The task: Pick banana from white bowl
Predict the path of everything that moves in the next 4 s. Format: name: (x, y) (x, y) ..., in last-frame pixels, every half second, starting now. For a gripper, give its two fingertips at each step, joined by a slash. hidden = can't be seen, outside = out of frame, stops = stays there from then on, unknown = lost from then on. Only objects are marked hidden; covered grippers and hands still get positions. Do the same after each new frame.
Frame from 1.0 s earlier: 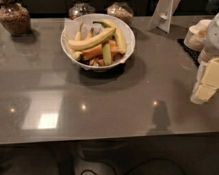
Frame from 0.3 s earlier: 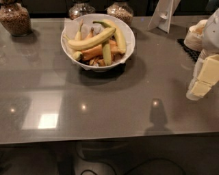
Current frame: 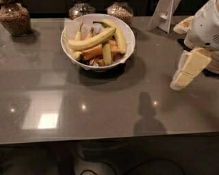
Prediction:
robot gripper: (175, 87)/(175, 30) (144, 69)/(143, 13) (117, 58)/(112, 1) (102, 54)/(93, 0) (101, 55)/(91, 1) (96, 56)/(88, 12) (93, 56)/(89, 23) (93, 53)/(89, 28) (92, 50)/(90, 33)

